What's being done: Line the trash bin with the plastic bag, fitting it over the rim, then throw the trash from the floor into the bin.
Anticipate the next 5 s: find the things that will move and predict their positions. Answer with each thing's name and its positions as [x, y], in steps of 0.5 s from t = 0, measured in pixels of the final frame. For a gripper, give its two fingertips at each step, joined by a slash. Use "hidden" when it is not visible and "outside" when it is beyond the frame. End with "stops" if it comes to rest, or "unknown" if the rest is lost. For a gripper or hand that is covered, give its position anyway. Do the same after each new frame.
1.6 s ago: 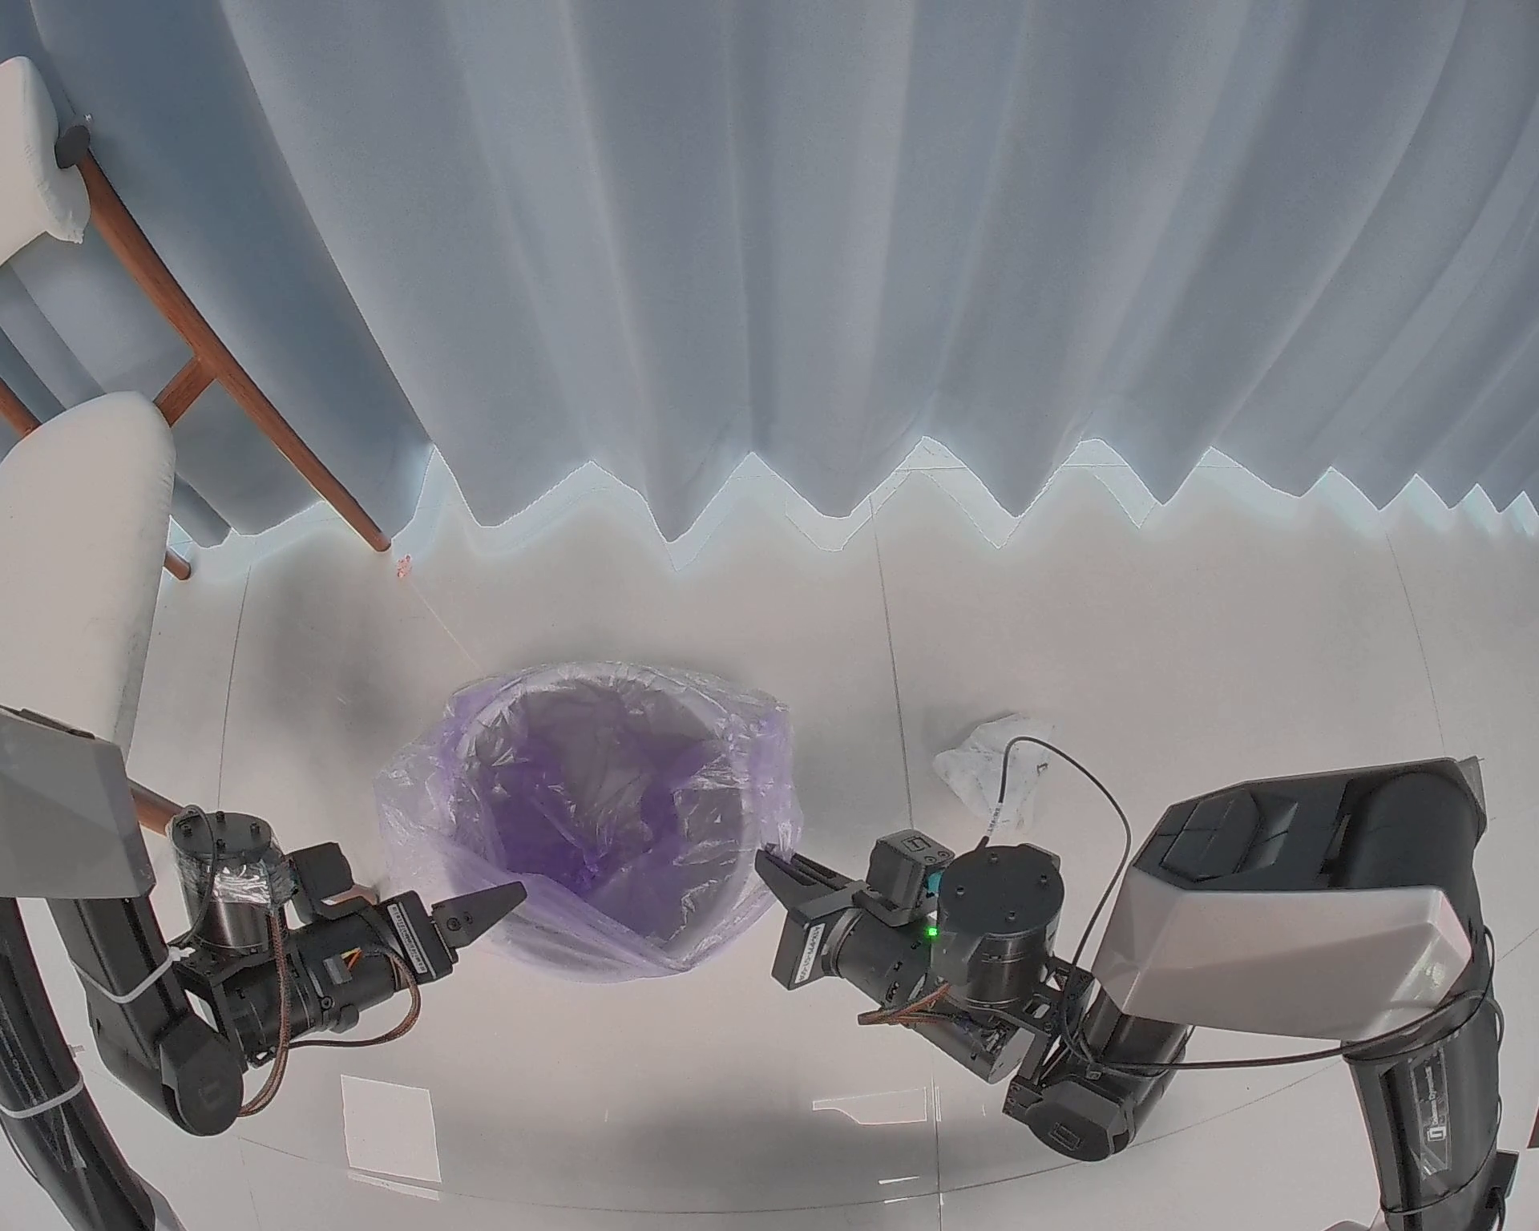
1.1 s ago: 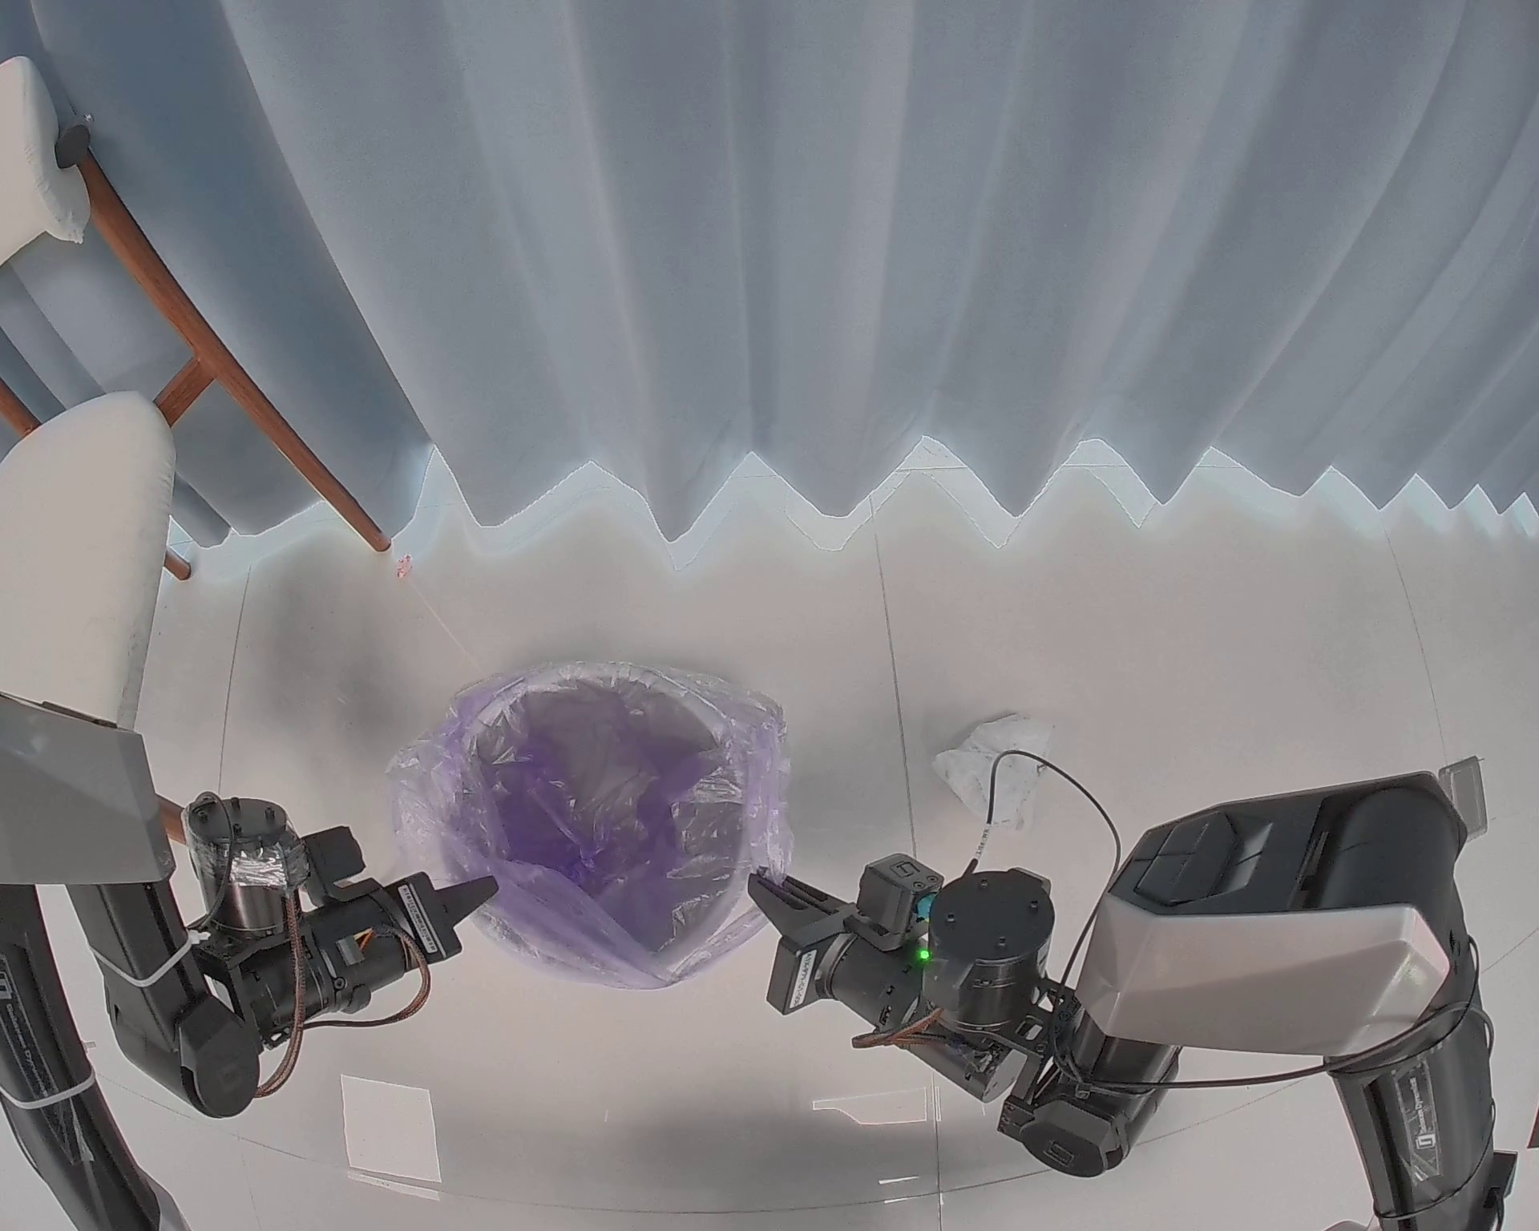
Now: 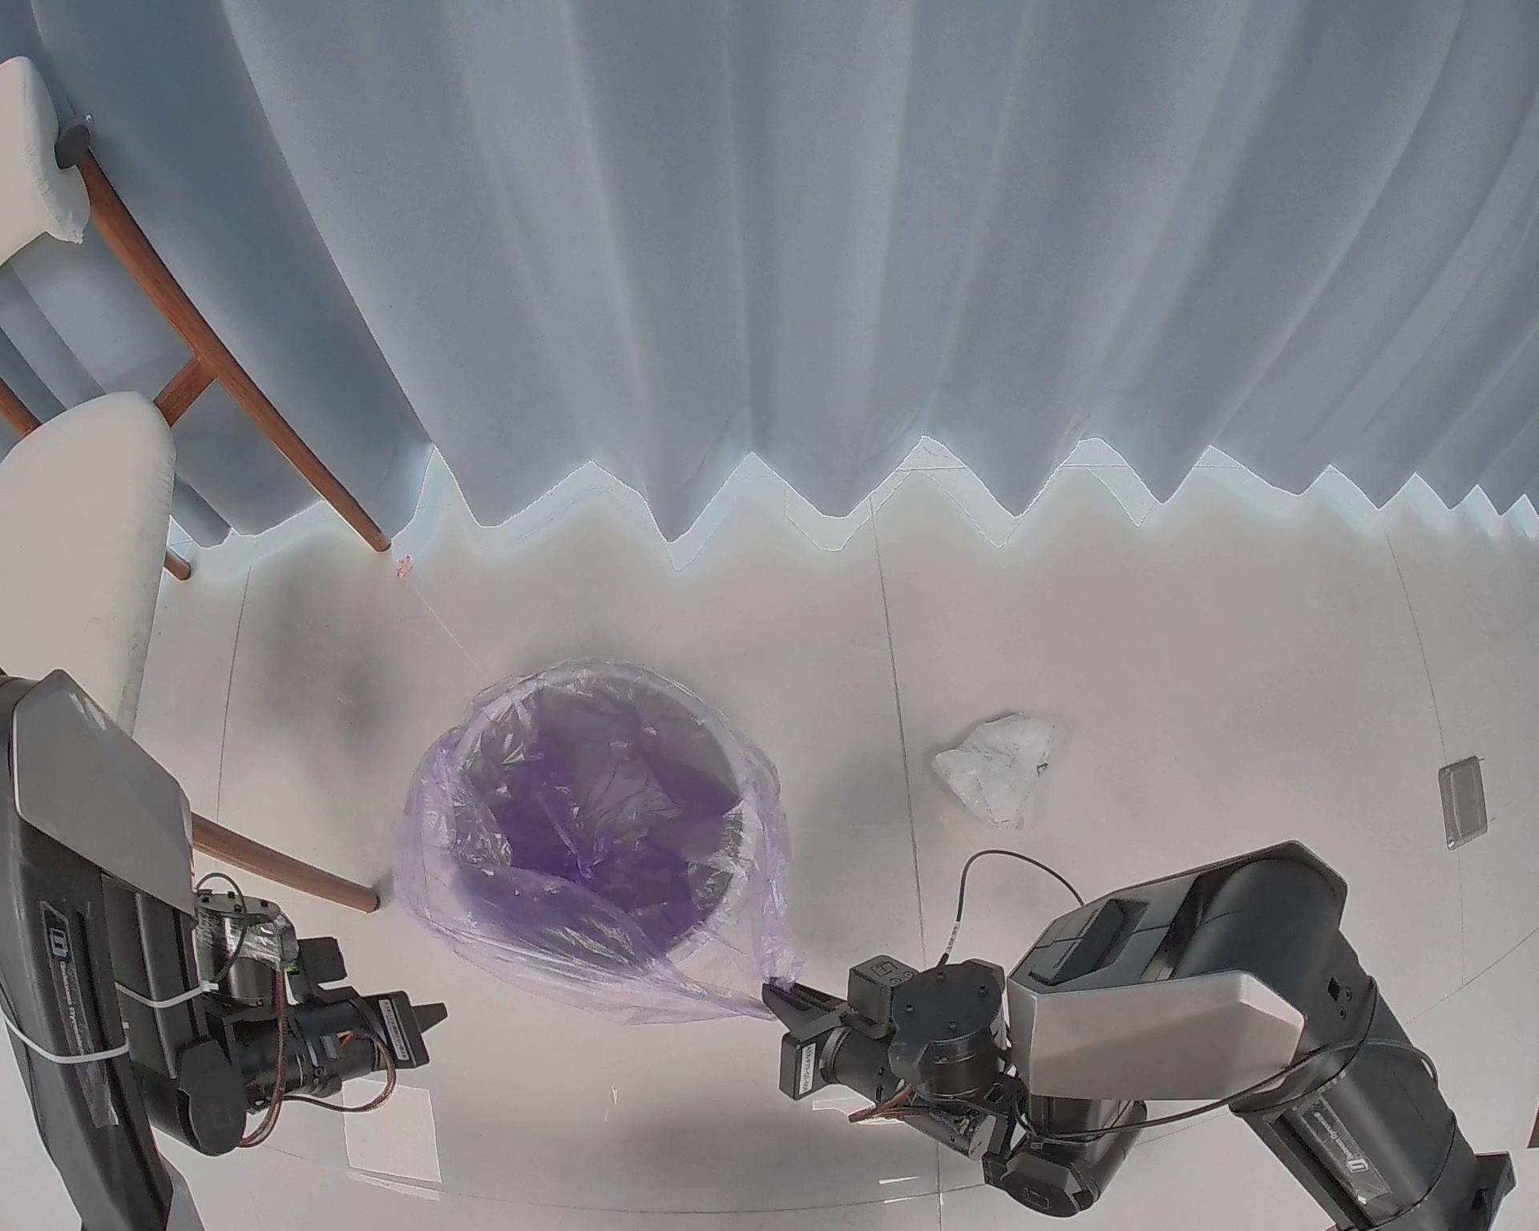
robot's left gripper: [434, 1010]/[438, 1009] [334, 909]/[389, 890] [394, 918]/[479, 919] [444, 900]/[459, 900] [405, 974]/[410, 974] [417, 956]/[421, 957] [431, 963]/[435, 964] [443, 972]/[448, 973] [423, 968]/[505, 985] [368, 952]/[471, 963] [257, 780]/[354, 766]
robot's right gripper: [772, 992]/[778, 989] [762, 984]/[768, 982] [764, 998]/[770, 996] [762, 1000]/[767, 998] [756, 1012]/[762, 1010] [763, 993]/[769, 991] [786, 971]/[792, 969] [794, 964]/[800, 963] [796, 964]/[802, 964] [771, 967]/[821, 962] [744, 970]/[842, 961]

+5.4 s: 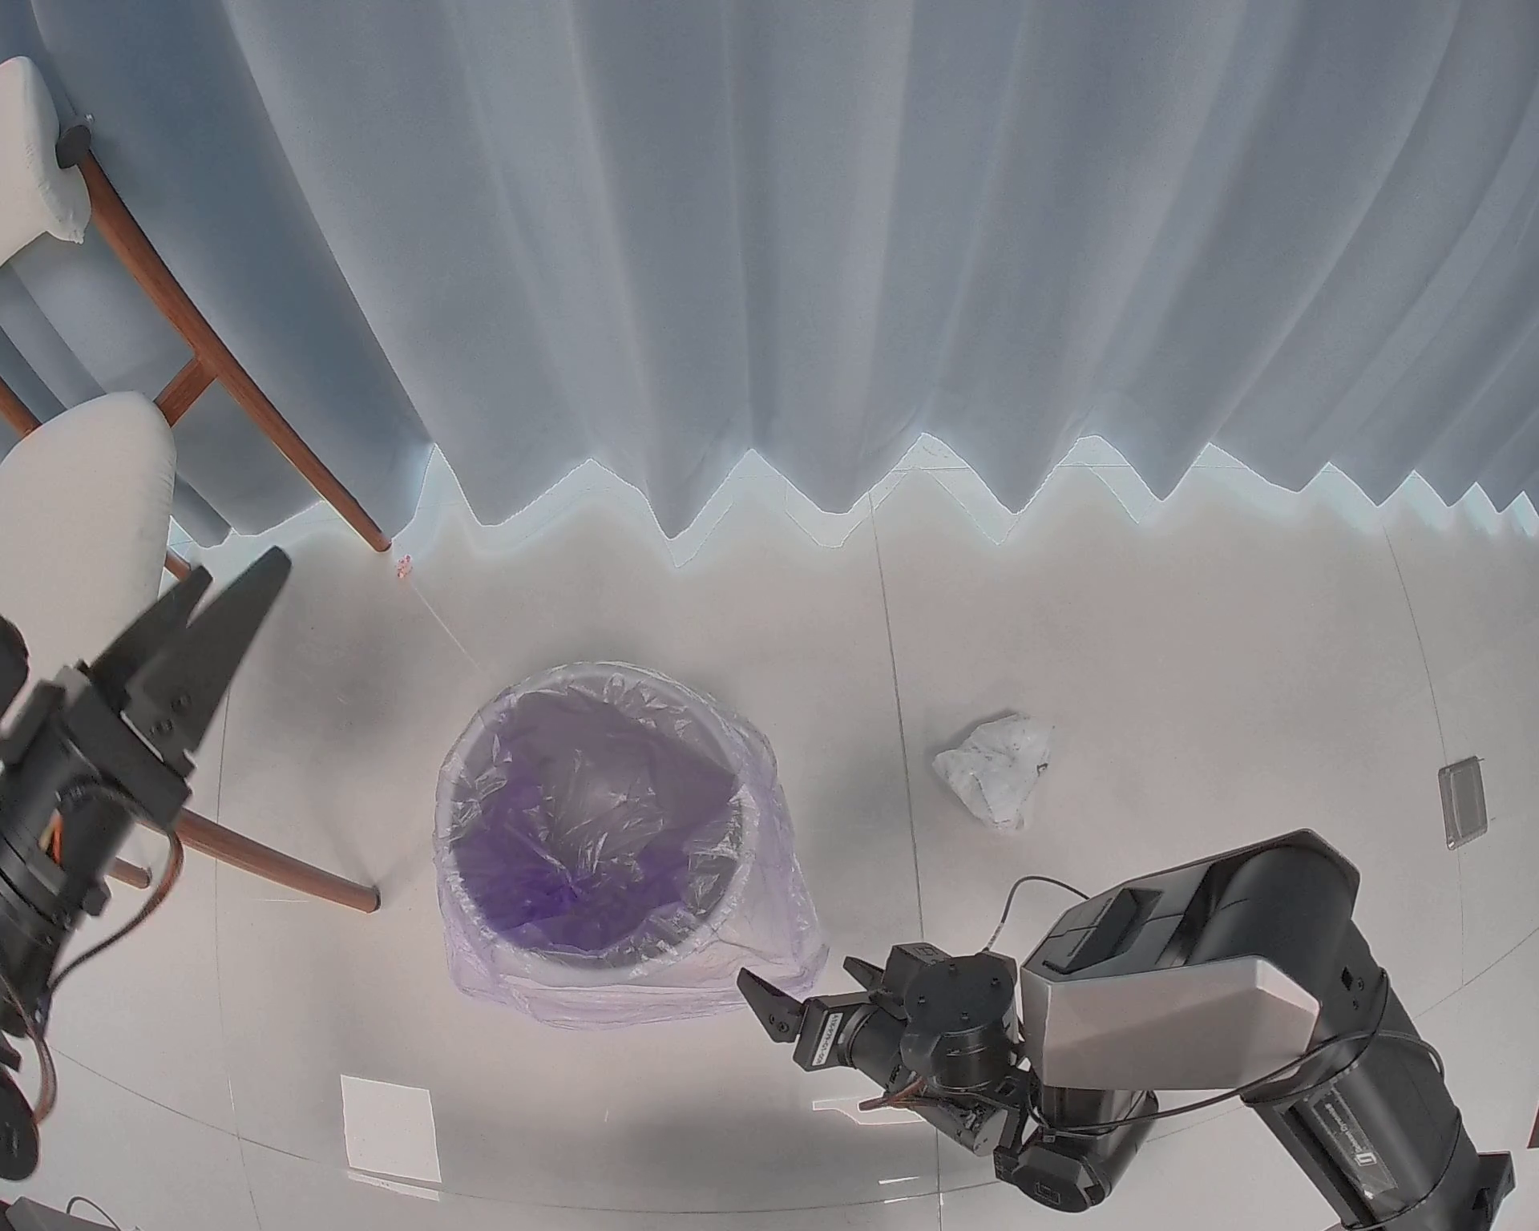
purple plastic bag: [618, 849] [615, 845] [641, 867] [648, 875] [631, 861] [620, 854] stops
round trash bin: [606, 815] [606, 815] [635, 850] [640, 861] [616, 841] [601, 829] stops
robot's left gripper: [202, 557]/[272, 539] [193, 396]/[215, 263] [142, 346]/[145, 197] [143, 352]/[145, 204] [219, 563]/[269, 467] [309, 734]/[401, 688] [347, 811]/[447, 772] [289, 865]/[387, 849] [309, 845]/[404, 824] [319, 726]/[409, 691] [286, 550]/[357, 481]
robot's right gripper: [751, 979]/[852, 971] [717, 980]/[821, 972] [744, 920]/[845, 906] [721, 887]/[822, 869] [764, 932]/[874, 904] [796, 956]/[900, 894] [1034, 1215]/[1006, 1009] [882, 1178]/[947, 1058] [854, 1184]/[930, 1077] [677, 974]/[802, 952] [709, 838]/[831, 836]

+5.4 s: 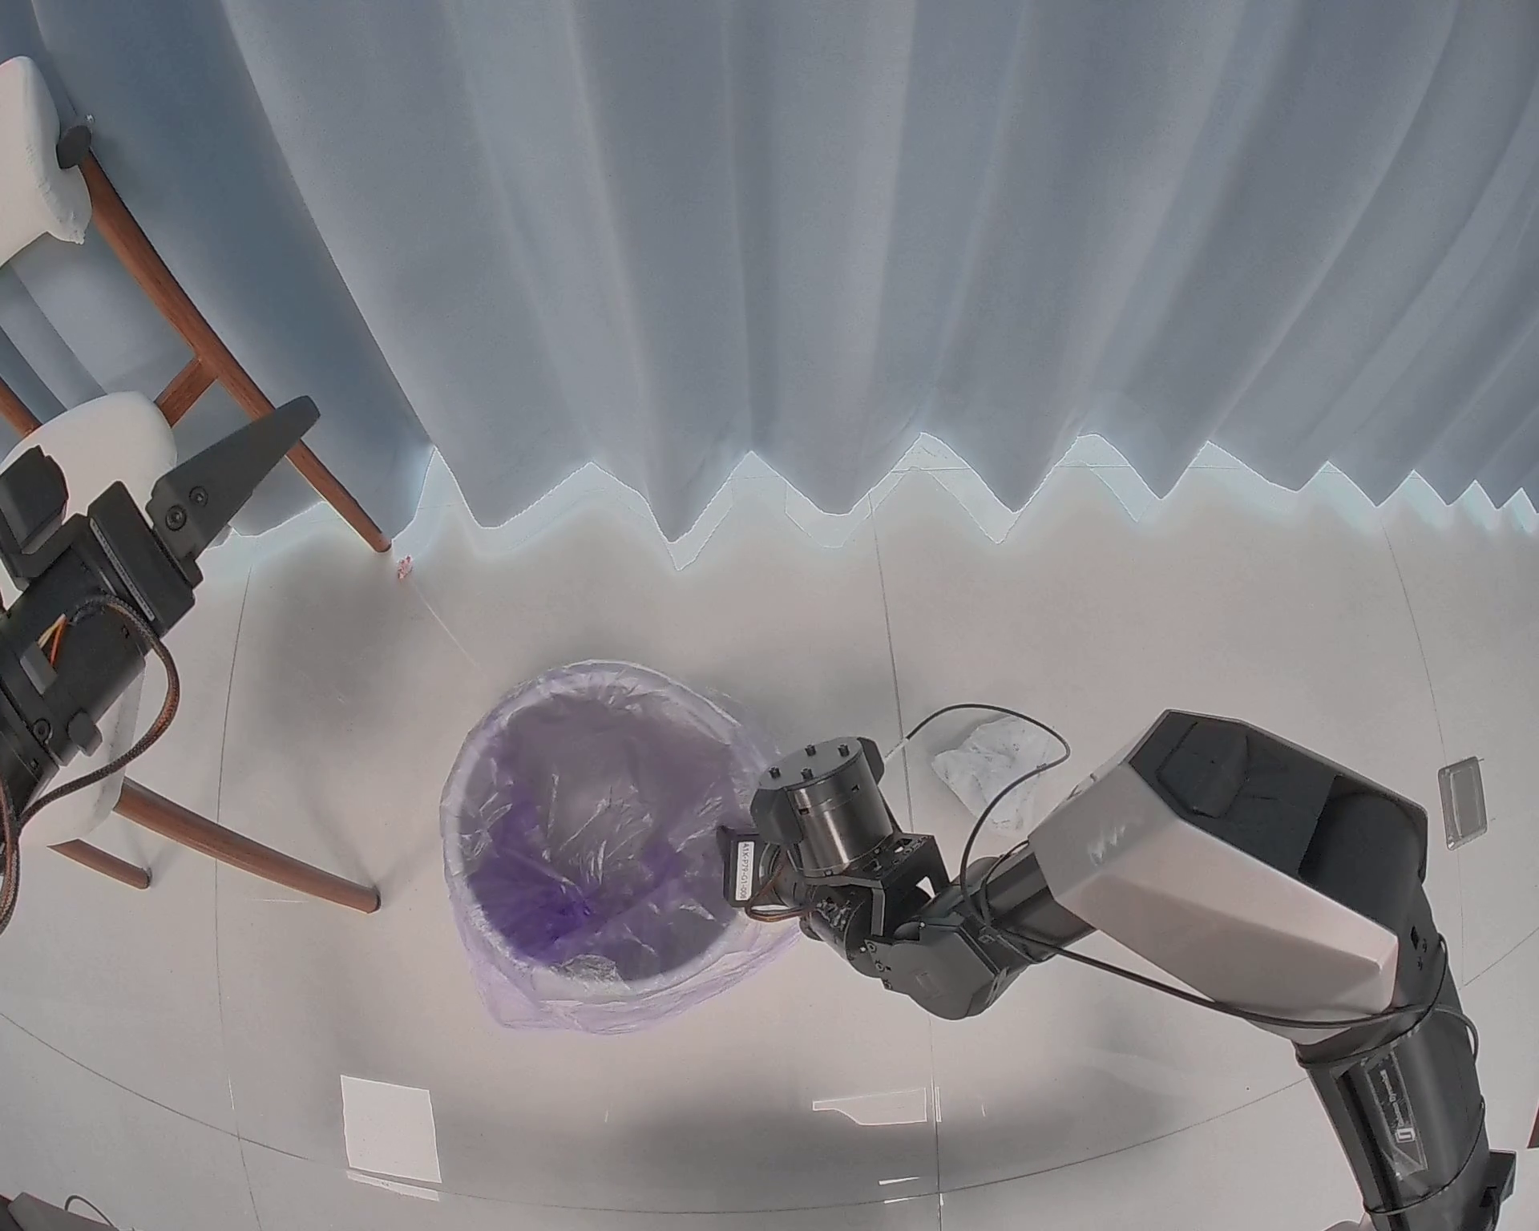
purple plastic bag: [623, 849] [672, 841] [721, 833] [773, 810] [827, 777] [881, 745] [844, 753] [844, 758] [844, 760] [841, 753] [776, 686]
round trash bin: [616, 829] [667, 827] [718, 825] [771, 804] [826, 768] [881, 733] [844, 736] [844, 739] [844, 741] [841, 733] [776, 670]
crumpled white tissue: [996, 769] [996, 769] [996, 769] hidden hidden hidden hidden [1005, 772] [1005, 772] [1002, 766] [950, 714]
robot's left gripper: [244, 485]/[305, 413] [244, 493]/[312, 434] [277, 511]/[348, 459] [314, 560]/[391, 522] [368, 693]/[466, 696] [404, 776]/[513, 803] [428, 819]/[539, 848] [497, 925]/[608, 942] [550, 898]/[652, 911] [558, 923]/[660, 927] [563, 935]/[663, 935]
robot's right gripper: [741, 832]/[808, 829] [770, 766]/[786, 762] [818, 739]/[831, 731] [782, 699]/[877, 664] [866, 744]/[961, 727] [955, 734]/[1045, 722] [985, 676]/[1070, 680] [1082, 677]/[1143, 691] [1102, 668]/[1167, 670] [1054, 732]/[1134, 731] [1042, 748]/[1124, 746]

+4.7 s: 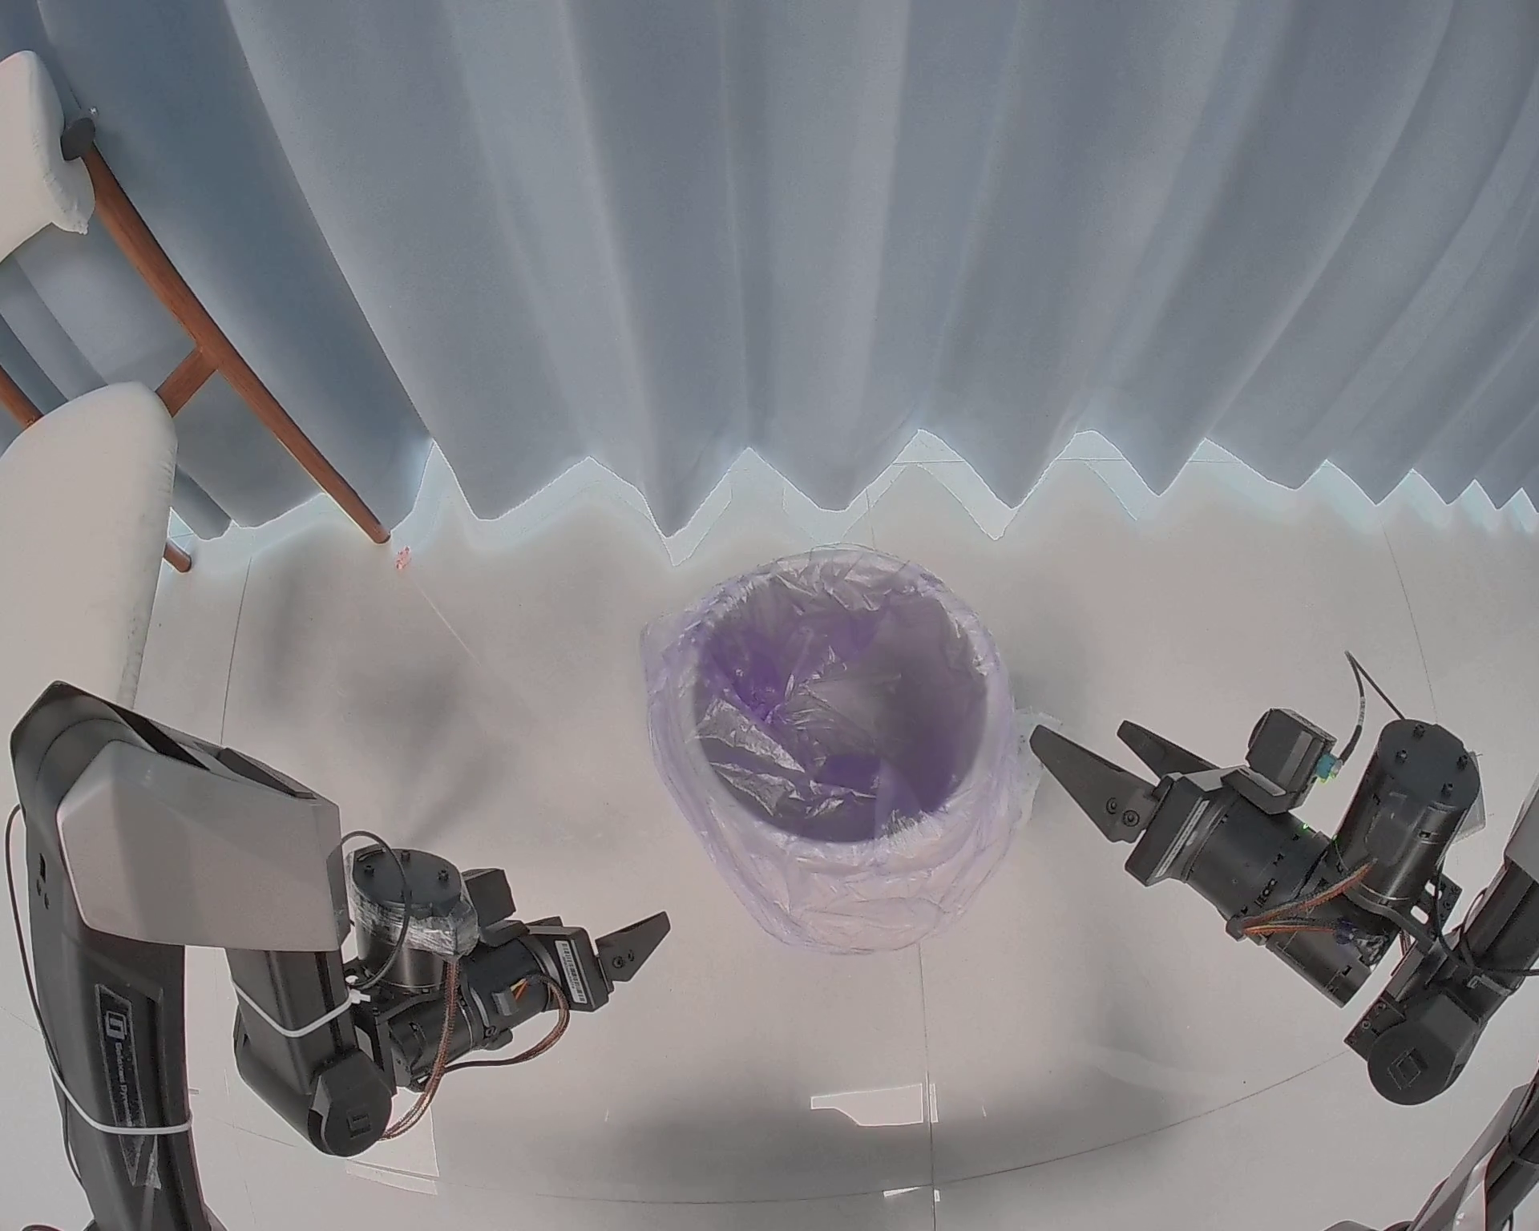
purple plastic bag: [839, 748] [733, 646] [641, 602] [620, 680] [616, 784] [608, 887] [620, 899] [693, 914] [691, 870] [689, 825] [679, 808]
round trash bin: [839, 729] [733, 630] [642, 590] [621, 664] [616, 765] [611, 866] [623, 878] [695, 892] [693, 850] [691, 808] [680, 791]
crumpled white tissue: [1000, 762] [916, 682] [840, 645] [827, 706] [830, 789] [834, 880] [846, 885] [907, 887] [899, 851] [891, 815] [886, 801]
robot's left gripper: [560, 925]/[661, 924] [561, 924]/[662, 924] [443, 760]/[542, 747] [384, 668]/[486, 659] [374, 642]/[480, 638] [347, 575]/[452, 558] [350, 593]/[453, 585] [337, 541]/[437, 527] [366, 560]/[463, 537] [374, 561]/[472, 540] [364, 551]/[461, 531]
robot's right gripper: [1043, 743]/[1126, 741] [1036, 761]/[1121, 760] [955, 800]/[1049, 794] [894, 813]/[987, 796] [854, 841]/[943, 830] [815, 870]/[904, 865] [822, 869]/[911, 883] [828, 848]/[917, 867] [840, 840]/[928, 861] [842, 847]/[932, 868] [836, 803]/[927, 826]

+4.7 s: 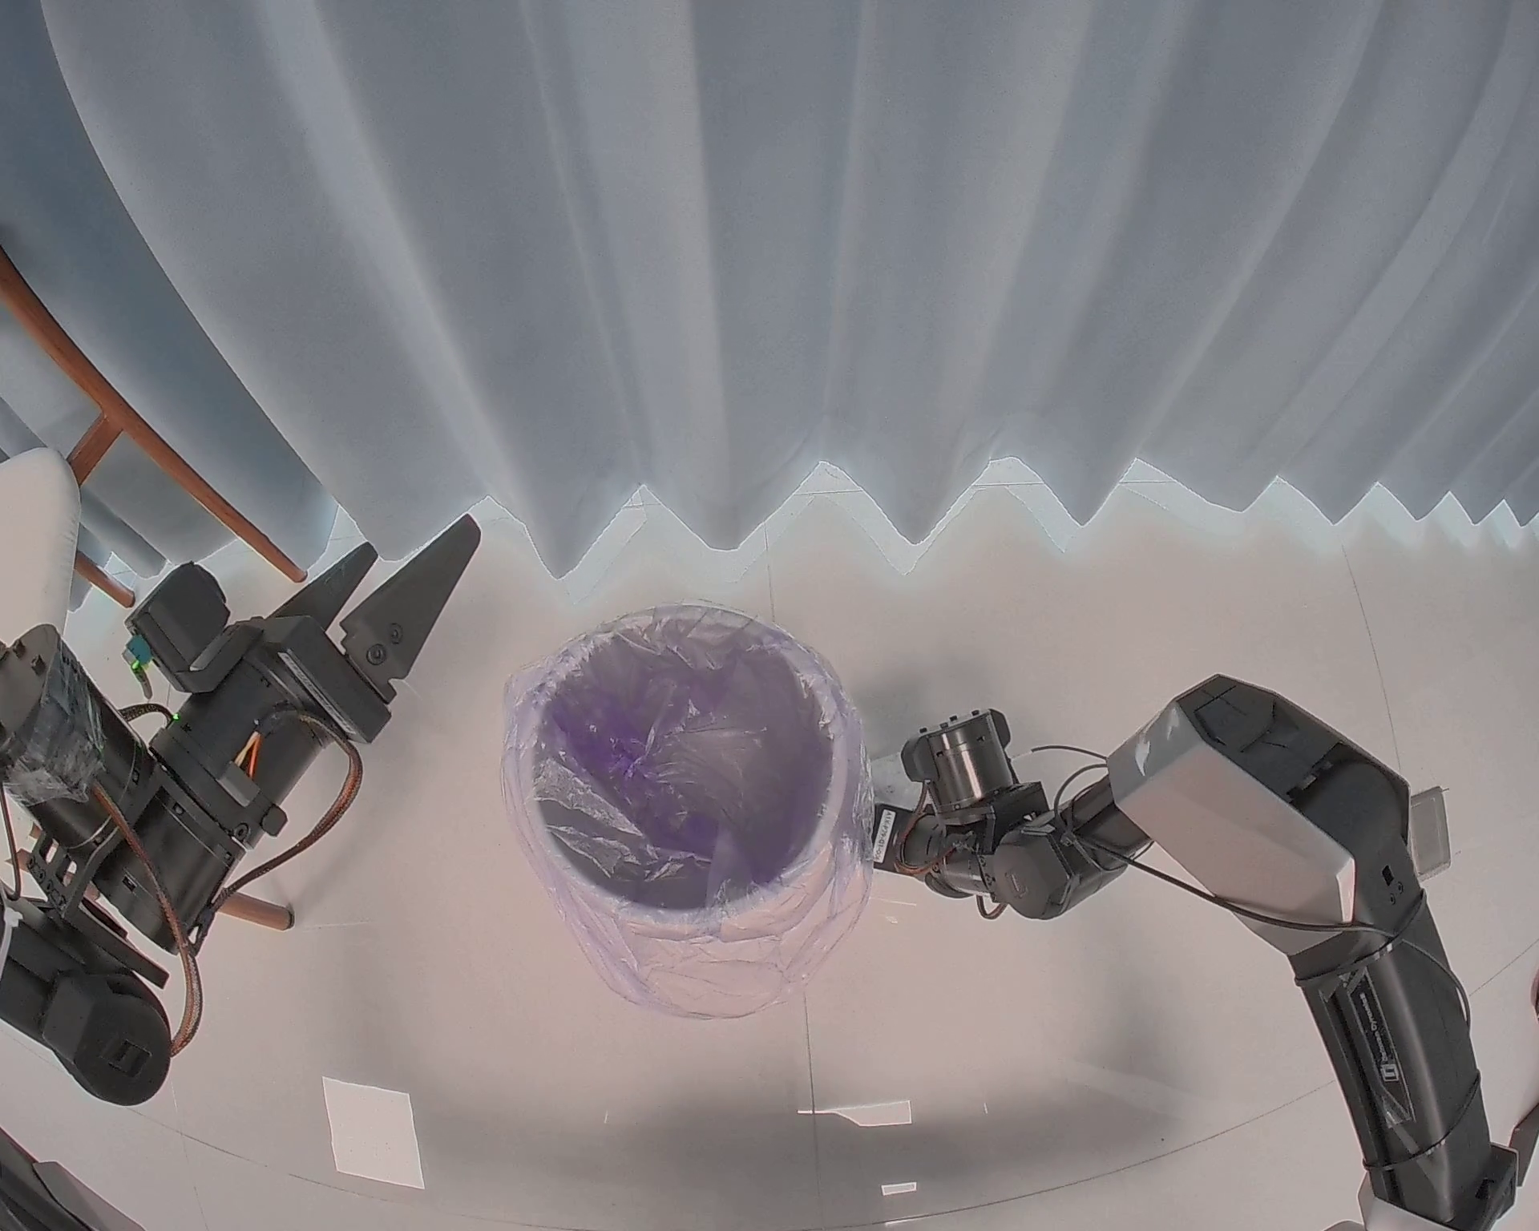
crumpled white tissue: [887, 801] [886, 801] [895, 816] [921, 853] [977, 846] [1042, 827] [1089, 811] [1119, 801] [1123, 814] [1135, 823] [1147, 831]
robot's left gripper: [369, 553]/[466, 531] [361, 549]/[457, 529] [360, 547]/[455, 528] [357, 535]/[452, 516] [315, 511]/[421, 505] [146, 725]/[226, 771] [117, 1022]/[223, 1082] [13, 1023]/[111, 1037] [68, 1023]/[178, 1087] [56, 1032]/[162, 1077] [78, 1039]/[191, 1100]
robot's right gripper: [841, 830]/[933, 852] [845, 796]/[918, 816] [885, 816]/[892, 818] [931, 860]/[938, 863] [1011, 873]/[1018, 877] [1088, 843]/[1095, 846] [1162, 784]/[1169, 785] [1168, 810]/[1174, 809] [1167, 827]/[1175, 825] [1156, 880]/[1164, 874] [1166, 936]/[1172, 929]

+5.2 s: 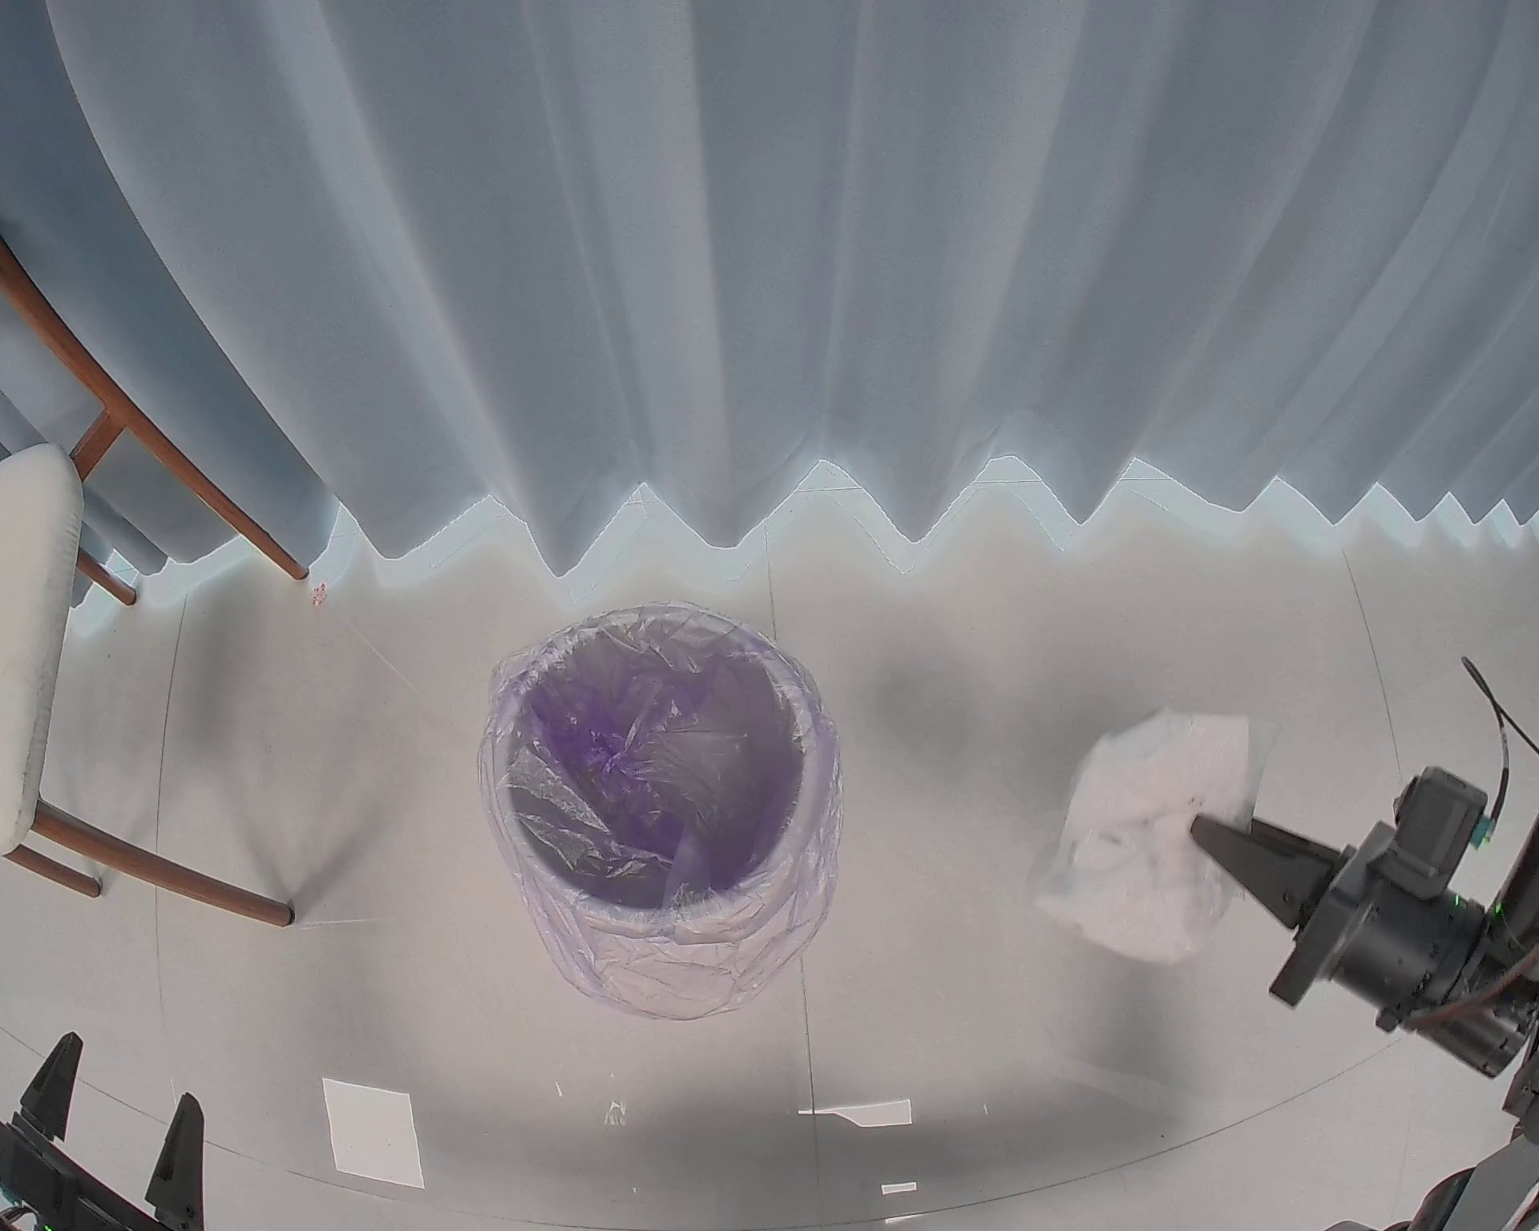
purple plastic bag: [664, 808] [664, 808] [664, 808] [664, 808] [664, 808] [693, 813] [723, 817] [753, 822] [754, 805] [755, 789] [755, 789]
round trash bin: [664, 791] [664, 791] [664, 791] [664, 791] [664, 791] [695, 793] [726, 796] [757, 798] stops
crumpled white tissue: [1152, 834] [1074, 720] [1011, 707] [951, 719] [892, 731] [854, 734] [817, 737] [779, 741] [784, 762] [789, 784] [789, 784]
robot's right gripper: [1204, 825]/[1210, 821] [1132, 702]/[1138, 701] [1039, 695]/[1046, 695] [958, 712]/[966, 711] [943, 734]/[951, 732] [919, 715]/[927, 714] [854, 721]/[862, 720] [818, 742]/[836, 739] [802, 714]/[919, 698] [1144, 711]/[1250, 692] [1391, 848]/[1473, 815]

